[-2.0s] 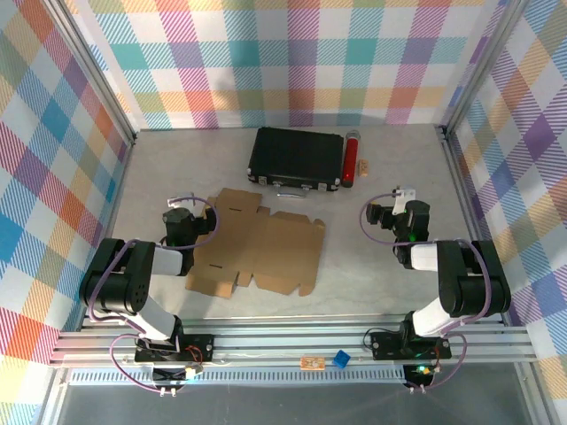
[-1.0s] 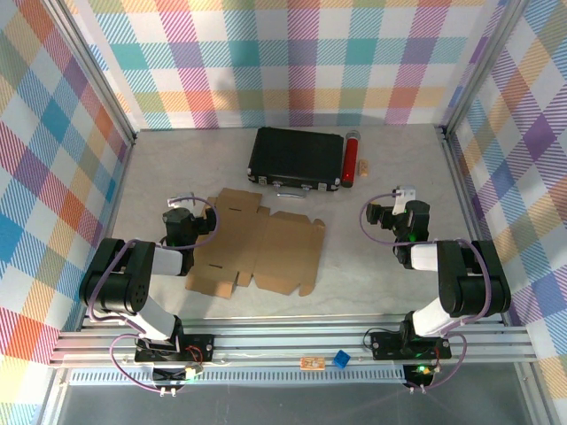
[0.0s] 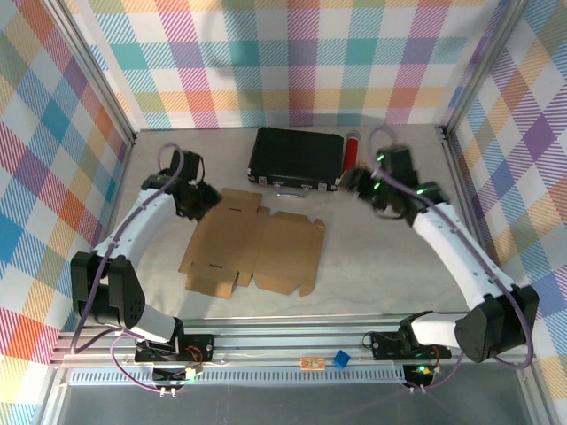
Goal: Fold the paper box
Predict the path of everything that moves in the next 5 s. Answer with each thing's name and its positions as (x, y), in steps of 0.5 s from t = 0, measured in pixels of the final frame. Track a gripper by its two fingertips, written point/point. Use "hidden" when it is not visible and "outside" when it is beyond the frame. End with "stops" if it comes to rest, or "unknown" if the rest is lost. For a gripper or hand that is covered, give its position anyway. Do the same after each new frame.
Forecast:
brown cardboard box: (252, 245) (252, 245) (252, 245) (264, 212) (278, 173) (290, 129) (287, 161) (283, 174) (283, 174) (285, 176) (290, 178)
robot's left gripper: (206, 209)/(215, 201) (220, 248)/(225, 245) (222, 252)/(226, 249) (224, 249)/(227, 247) (204, 163)/(215, 151) (216, 137)/(227, 118) (211, 168)/(225, 150) (199, 180)/(222, 155) (223, 167)/(240, 156) (234, 161)/(234, 161) (255, 151)/(255, 151)
robot's right gripper: (345, 181)/(360, 190) (316, 237)/(332, 248) (310, 234)/(324, 244) (306, 237)/(307, 238) (299, 172)/(299, 172) (314, 138)/(314, 138) (291, 199)/(291, 199) (287, 203)/(287, 203) (287, 203)/(287, 203) (286, 208)/(302, 182) (325, 131)/(346, 143)

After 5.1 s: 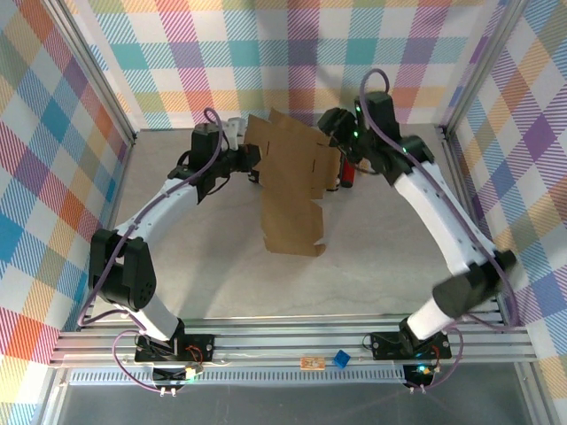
brown cardboard box: (291, 178) (300, 180) (300, 182) (299, 182) (299, 189) (299, 203) (304, 210) (308, 210) stops
robot's left gripper: (260, 151)/(261, 151) (271, 155)/(271, 155) (270, 156)/(271, 156) (270, 156)/(270, 156) (265, 155)/(273, 159) (230, 154)/(249, 141) (251, 154)/(255, 139) (275, 167)/(280, 153) (280, 173)/(286, 159) (289, 172)/(290, 170) (268, 169)/(278, 154)
robot's right gripper: (323, 123)/(339, 140) (320, 115)/(322, 139) (317, 119)/(317, 138) (316, 130)/(315, 144) (316, 141)/(316, 143) (321, 154)/(321, 154) (321, 165)/(321, 165) (322, 164)/(322, 164) (323, 166)/(323, 166) (323, 168)/(323, 168) (325, 170)/(325, 170)

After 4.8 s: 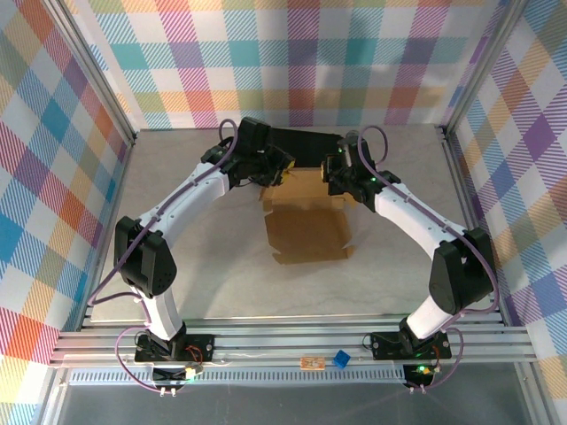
brown cardboard box: (308, 212) (310, 207) (312, 205) (314, 202) (319, 203) (335, 224) (307, 220) (315, 227) (321, 225) (327, 223) (333, 221)
robot's left gripper: (286, 172)/(290, 165) (239, 199)/(251, 193) (257, 216)/(273, 217) (264, 200)/(276, 202) (276, 201)/(280, 202) (245, 184)/(265, 184) (213, 195)/(226, 182) (222, 192)/(231, 177) (226, 204)/(236, 193) (227, 204)/(237, 193) (231, 204)/(241, 194)
robot's right gripper: (323, 169)/(323, 169) (326, 158)/(326, 158) (327, 161)/(327, 161) (333, 161)/(333, 161) (336, 159)/(336, 159) (329, 166)/(329, 166) (303, 165)/(303, 165) (305, 181)/(305, 181) (300, 173)/(300, 173) (309, 186)/(309, 186) (337, 183)/(337, 183)

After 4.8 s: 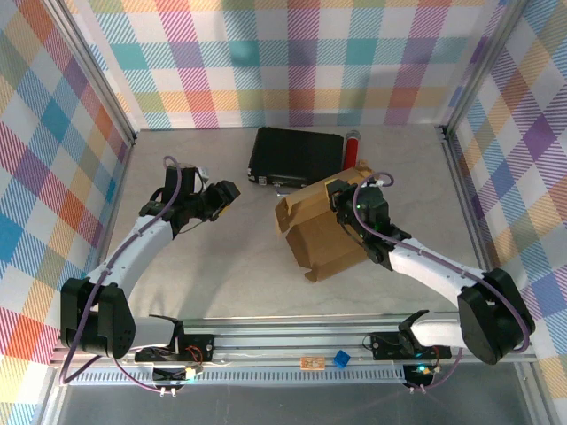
brown cardboard box: (330, 221) (336, 222) (341, 222) (343, 222) (343, 222) (341, 220) (338, 219) stops
robot's left gripper: (228, 204)/(238, 194) (235, 204)/(244, 194) (270, 212)/(277, 208) (281, 208)/(289, 209) (278, 208)/(292, 214) (282, 212)/(291, 214) (285, 195)/(285, 195) (287, 190)/(287, 190) (287, 190)/(287, 190) (268, 177)/(283, 180) (263, 186)/(269, 186)
robot's right gripper: (328, 183)/(328, 183) (341, 180)/(341, 180) (344, 183)/(344, 183) (343, 184)/(343, 184) (343, 182)/(343, 182) (344, 181)/(344, 181) (342, 180)/(341, 183) (353, 172)/(350, 187) (349, 178)/(348, 180) (347, 178)/(347, 178) (344, 174)/(344, 174)

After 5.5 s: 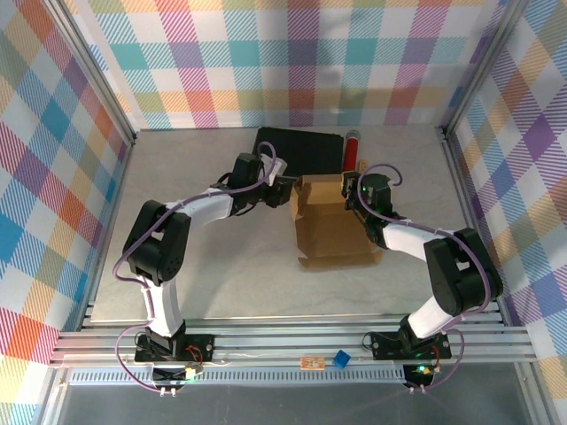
brown cardboard box: (338, 219) (338, 220) (339, 220) (339, 217) (339, 214) (336, 208) (333, 204) stops
robot's left gripper: (285, 190)/(291, 192) (287, 198)/(295, 202) (292, 199)/(299, 204) (301, 204)/(308, 210) (297, 200)/(305, 206) (299, 188)/(306, 192) (301, 189)/(307, 191) (302, 182)/(308, 184) (302, 179)/(310, 182) (290, 200)/(303, 203) (285, 225)/(298, 225)
robot's right gripper: (344, 175)/(344, 175) (343, 174)/(343, 175) (341, 176)/(341, 176) (338, 173)/(338, 173) (339, 173)/(339, 173) (340, 163)/(340, 163) stops

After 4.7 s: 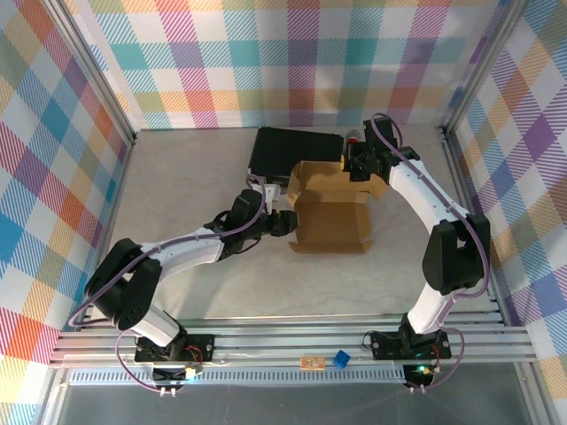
brown cardboard box: (332, 204) (332, 204) (334, 210) (337, 216) (337, 217) (335, 213) (337, 215) (338, 215) (338, 213) (338, 211) (338, 209)
robot's left gripper: (283, 216)/(297, 217) (284, 225)/(295, 224) (278, 228)/(284, 227) (276, 227)/(282, 226) (266, 209)/(276, 208) (278, 194)/(285, 194) (287, 196)/(294, 198) (285, 197)/(292, 201) (289, 194)/(295, 197) (297, 192)/(303, 195) (300, 188)/(306, 190)

